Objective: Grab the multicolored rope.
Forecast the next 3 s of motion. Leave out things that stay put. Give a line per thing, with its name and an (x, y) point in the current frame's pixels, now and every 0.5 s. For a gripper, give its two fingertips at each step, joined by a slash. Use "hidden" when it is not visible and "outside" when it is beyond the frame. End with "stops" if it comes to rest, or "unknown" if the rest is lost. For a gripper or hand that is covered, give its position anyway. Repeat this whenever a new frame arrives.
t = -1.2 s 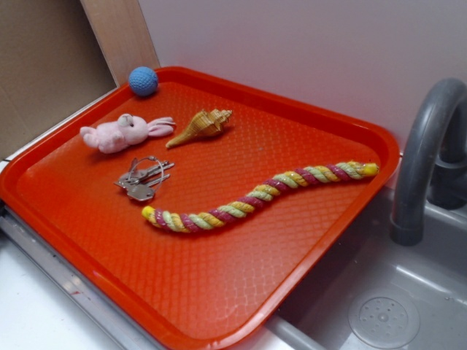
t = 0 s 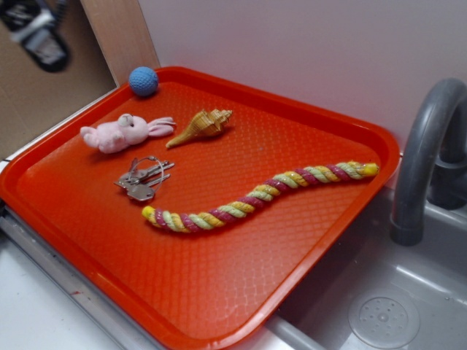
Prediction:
multicolored twisted rope: (262, 194) (262, 194) (262, 194) (262, 194) (244, 195) (175, 126) (91, 9)
robot's right gripper: (61, 41)/(72, 63) (155, 113)/(169, 149) (200, 181)/(208, 218) (226, 217)/(223, 255) (210, 224)/(213, 249) (161, 149)/(175, 161) (40, 5)/(61, 8)

